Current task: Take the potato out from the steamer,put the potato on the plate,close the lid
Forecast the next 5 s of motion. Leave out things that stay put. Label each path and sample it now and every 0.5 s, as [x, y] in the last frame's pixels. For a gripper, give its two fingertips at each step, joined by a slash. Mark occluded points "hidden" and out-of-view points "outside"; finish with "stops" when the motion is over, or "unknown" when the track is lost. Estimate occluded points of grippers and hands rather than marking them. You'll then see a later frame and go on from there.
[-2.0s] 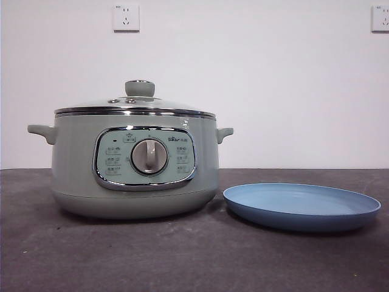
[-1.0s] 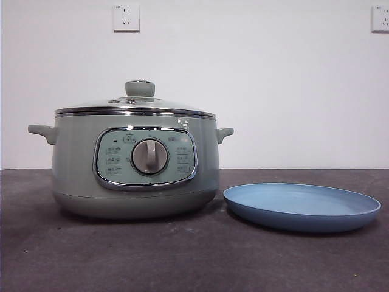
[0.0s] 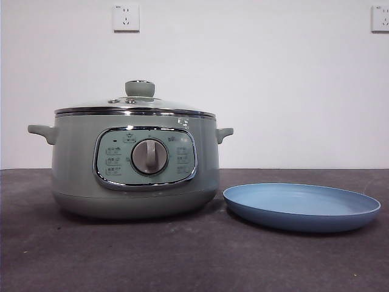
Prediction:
glass lid with knob: [136, 103] [136, 103] [136, 103] [136, 103] [136, 103] [136, 102] [134, 94] [101, 17] hidden hidden hidden
left gripper: outside outside outside [118, 80]/[152, 64] [130, 99]/[161, 87] [135, 100]/[163, 93] [137, 93]/[158, 89] outside outside outside outside
right gripper: outside outside outside outside outside outside outside [333, 0]/[356, 17] [211, 2]/[250, 47] [135, 43]/[185, 75] [110, 114]/[163, 125]

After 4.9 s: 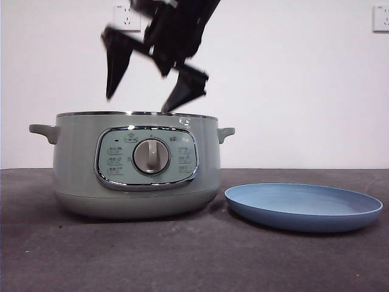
orange-brown potato: hidden hidden hidden hidden [148, 82] [230, 30] [273, 69] [299, 154] [307, 185] [312, 192] [312, 193]
right gripper: [108, 100]/[162, 113] [114, 148]/[165, 153] [120, 149]/[160, 153] [125, 150]/[156, 153] [127, 74]/[167, 79] [207, 26]/[248, 23] [248, 70]/[288, 60] [272, 155]/[311, 144] [280, 184]/[320, 176] [280, 190]/[324, 184] [276, 149]/[327, 149]

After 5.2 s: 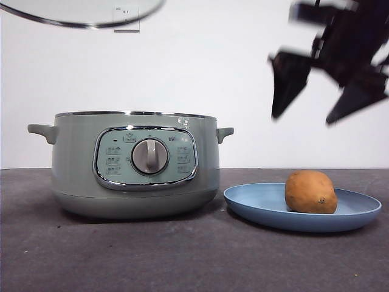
glass lid with knob: [74, 1] [118, 48] [133, 88] [135, 99] stops
left gripper: outside [118, 39]/[146, 33] [136, 78]/[159, 74] [137, 91]/[159, 89] [137, 96]/[158, 94] [128, 96]/[160, 90] [116, 56]/[147, 41] outside outside outside outside
right gripper: [274, 119]/[328, 123] [305, 0]/[358, 7] outside outside outside outside outside outside outside outside outside

